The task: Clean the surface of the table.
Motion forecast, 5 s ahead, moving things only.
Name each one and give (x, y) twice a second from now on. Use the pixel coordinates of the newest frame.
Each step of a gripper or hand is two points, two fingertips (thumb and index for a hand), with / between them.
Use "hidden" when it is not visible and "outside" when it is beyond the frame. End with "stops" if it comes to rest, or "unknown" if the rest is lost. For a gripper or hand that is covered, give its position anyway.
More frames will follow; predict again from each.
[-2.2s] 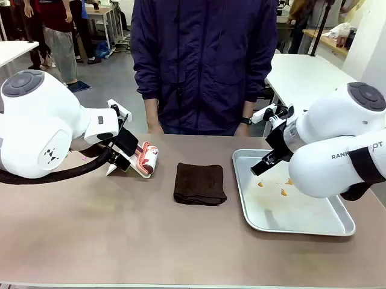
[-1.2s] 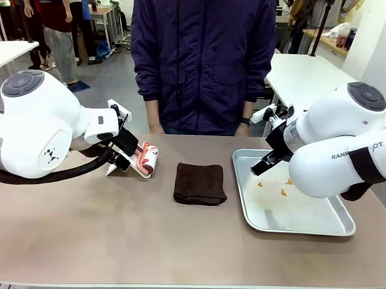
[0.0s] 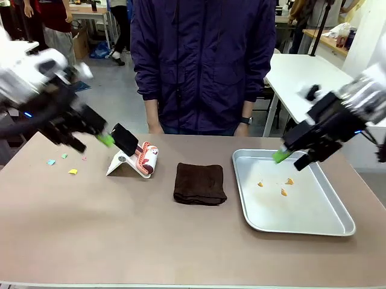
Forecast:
robot's left gripper: (111, 147)/(86, 152) (13, 87)/(9, 111) outside outside outside (6, 83)/outside (66, 101)/(50, 114) (101, 122)/(83, 131) (107, 123)/(90, 134) (110, 125)/(93, 136) (122, 134)/(104, 145)
robot's right gripper: (295, 168)/(275, 160) (353, 150)/(351, 121) outside outside outside (361, 149)/(353, 123) (287, 149)/(267, 134) (240, 171)/(215, 162) (237, 174)/(212, 162) (234, 176)/(209, 165) (226, 178)/(202, 170)

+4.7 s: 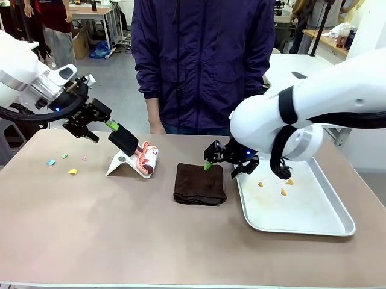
pink lint roller with black handle: (136, 151) (136, 151) (136, 151) (136, 151) (137, 150) (138, 149) (139, 148) (140, 145) (126, 125) (95, 122) (61, 123)
dark brown cloth: (200, 184) (200, 184) (200, 184) (200, 184) (199, 184) (198, 184) (197, 184) (196, 184) (198, 161) (234, 153) (279, 148)
robot's left gripper: (116, 130)/(99, 141) (125, 135)/(108, 146) (130, 131)/(112, 143) (130, 130)/(113, 142) (127, 137)/(124, 139) (127, 136)/(125, 138) (128, 135)/(124, 138) (130, 133)/(126, 136) (114, 110)/(112, 114) (54, 84)/(55, 92) outside
robot's right gripper: (231, 177)/(206, 167) (226, 179)/(201, 172) (223, 183)/(198, 177) (224, 185)/(199, 180) (216, 185)/(202, 182) (214, 185)/(203, 183) (208, 183)/(206, 183) (207, 182)/(205, 182) (198, 151)/(196, 149) (221, 142)/(220, 139) (284, 131)/(285, 128)

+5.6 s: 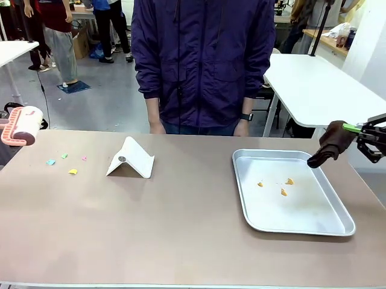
dark brown cloth: (332, 143) (332, 145) (332, 145) (332, 145) (332, 145) (332, 145) (331, 146) (323, 158) (316, 168) (311, 175) (306, 182)
hand on the right: (232, 138)/(237, 146) (232, 138)/(237, 146) (232, 138)/(237, 146) (230, 136)/(236, 144) (238, 116)/(249, 128) (250, 110)/(273, 123) (250, 109)/(273, 123) (249, 110)/(272, 124) stops
robot's right gripper: (340, 130)/(341, 127) (340, 133)/(341, 130) (340, 133)/(341, 130) (340, 133)/(341, 130) (340, 133)/(341, 130) (340, 133)/(341, 130) (340, 134)/(341, 131) (325, 145)/(325, 142) (322, 159)/(320, 158) (314, 173)/(312, 172) (300, 182)/(298, 181)

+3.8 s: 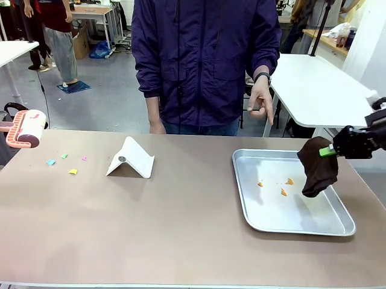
dark brown cloth: (318, 166) (313, 172) (308, 179) (301, 185) (286, 187) (272, 189) (264, 189) (271, 186) (284, 183) (295, 182) (307, 175)
hand on the left: (166, 138)/(161, 146) (167, 139)/(161, 147) (167, 139)/(161, 147) (166, 139)/(161, 147) (162, 140)/(157, 148) (159, 141)/(153, 148) (152, 145)/(146, 152) (146, 148)/(140, 156) (150, 143)/(144, 151) (162, 141)/(157, 149) (170, 139)/(164, 147)
hand on the right: (249, 110)/(271, 125) (248, 111)/(271, 125) (248, 111)/(270, 125) (246, 114)/(267, 127) (238, 123)/(253, 134) (230, 132)/(240, 141) (226, 140)/(231, 148) (225, 143)/(230, 150) (227, 140)/(232, 148) (233, 139)/(238, 147) (236, 138)/(241, 146)
robot's right gripper: (322, 155)/(321, 153) (319, 167)/(317, 166) (304, 179)/(302, 178) (294, 183)/(292, 183) (275, 184)/(273, 183) (254, 186)/(251, 185) (250, 188)/(248, 187) (260, 184)/(258, 183) (277, 180)/(275, 179) (294, 177)/(292, 176) (292, 174)/(290, 172)

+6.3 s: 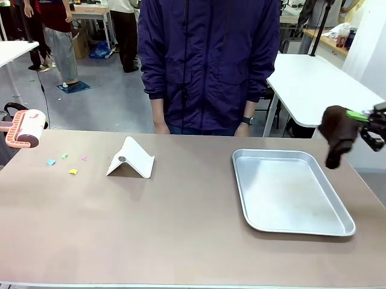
pink lint roller with black handle: (22, 128) (22, 128) (22, 128) (22, 128) (22, 128) (22, 128) (24, 135) (27, 148) (26, 153) (33, 151) (40, 149)
dark brown cloth: (340, 134) (346, 139) (353, 145) (356, 147) stops
robot's left gripper: outside outside outside outside outside outside outside outside outside outside (11, 144)/(8, 150)
robot's right gripper: (344, 119)/(346, 116) (364, 132)/(367, 129) stops

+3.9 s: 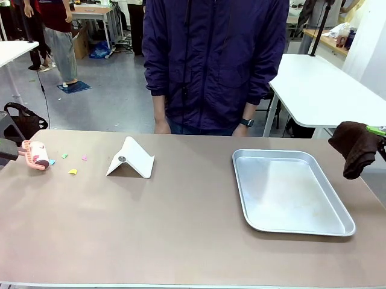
pink lint roller with black handle: (25, 153) (32, 151) (39, 149) (54, 146) (67, 143) (69, 141) (61, 140) (52, 138) (36, 145) (17, 155) (9, 160)
blue paper scrap: (51, 162) hidden hidden hidden (80, 146) hidden hidden hidden hidden hidden (9, 158)
pink paper scrap: (84, 159) (84, 159) (84, 159) (84, 159) hidden hidden hidden (81, 154) (57, 164) (27, 176) (16, 183)
robot's left gripper: outside outside (7, 145)/(4, 150) (35, 142)/(32, 147) (52, 140)/(50, 145) (58, 139)/(55, 144) (52, 139)/(50, 144) (35, 137)/(32, 142) (7, 115)/(6, 122) outside outside

